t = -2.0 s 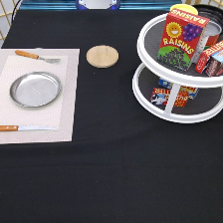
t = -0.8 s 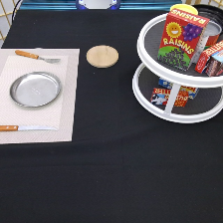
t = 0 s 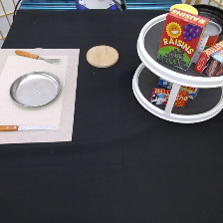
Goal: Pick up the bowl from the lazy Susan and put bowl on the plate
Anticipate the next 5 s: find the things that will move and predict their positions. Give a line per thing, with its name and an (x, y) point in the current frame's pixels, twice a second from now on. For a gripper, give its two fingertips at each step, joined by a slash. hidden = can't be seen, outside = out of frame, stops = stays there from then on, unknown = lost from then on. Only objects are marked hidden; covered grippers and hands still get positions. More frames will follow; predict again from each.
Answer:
black bowl: (206, 21) (206, 21) (206, 21) (204, 21) (201, 20) (193, 20) (187, 21) (187, 21) (187, 21) (187, 21) (185, 21)
red raisins box: (183, 40) (183, 40) (183, 40) (185, 41) (189, 42) (202, 44) (213, 45) (213, 45) (213, 45) (213, 45) (215, 45)
green parmesan canister: (179, 29) (179, 29) (179, 29) (180, 29) (180, 31) (185, 34) (190, 37) stops
red butter box: (170, 97) (170, 97) (170, 97) (172, 98) (175, 99) (185, 101) (195, 101) (195, 101) (195, 101) (195, 101) (197, 100)
blue and yellow pineapple can: hidden hidden hidden hidden (156, 64) (152, 69) (150, 75) stops
red snack box: (216, 57) (216, 57) (216, 57) (218, 56) (221, 55) (221, 51) hidden hidden hidden hidden hidden
gripper: (127, 9)/outside (133, 23)/(157, 6) (132, 38)/(155, 24) (133, 44)/(155, 33) (133, 48)/(155, 37) (132, 55)/(155, 44) (133, 62)/(157, 51) (129, 49)/(154, 35) (125, 36)/(149, 22) (126, 39)/(149, 28) (126, 44)/(148, 33)

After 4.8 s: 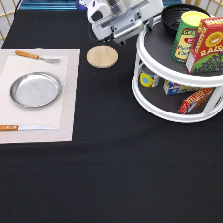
black bowl: (186, 21) (183, 22) (178, 25) (174, 28) (173, 29) stops
red raisins box: (213, 45) (219, 44) (221, 42) (221, 38) (221, 36) stops
green parmesan canister: (190, 37) (194, 38) (201, 39) (208, 39) (211, 39) stops
red butter box: (195, 101) (200, 100) (207, 98) (213, 93) (215, 91) stops
blue and yellow pineapple can: (150, 75) (151, 79) (155, 85) (162, 91) (167, 93) stops
gripper: (126, 43)/(148, 32) (125, 47)/(148, 36) (125, 57)/(148, 46) (129, 66)/(153, 54) (139, 71)/(165, 58) (137, 63)/(165, 46) (128, 35)/(158, 17) (124, 31)/(152, 15) (127, 32)/(155, 19) (135, 25)/(164, 15) (134, 29)/(162, 22)

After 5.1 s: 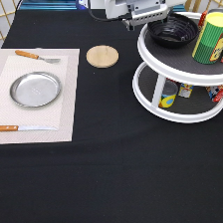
black bowl: (173, 30) (173, 30) (172, 27) (168, 19) (147, 10) (114, 20) (83, 31) (67, 40) (49, 45) (36, 54) (23, 63)
gripper: (134, 29)/(162, 22) (141, 29)/(154, 26) (146, 28)/(148, 28) (146, 15)/(146, 15) (120, 7)/(120, 7) (85, 15)/(85, 15) (64, 26)/(65, 26) (54, 32)/(54, 32) (40, 33)/(40, 33) (30, 35)/(30, 35) (27, 49)/(27, 49)

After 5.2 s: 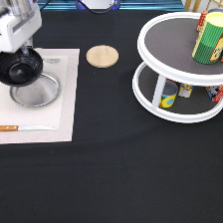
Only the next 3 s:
black bowl: (18, 66) (27, 73) (34, 79) (33, 80) stops
gripper: (30, 54)/(30, 54) (42, 64)/(42, 64) (42, 66)/(42, 66) (42, 68)/(41, 68) (47, 60)/(45, 67) (48, 37)/(45, 53) unknown

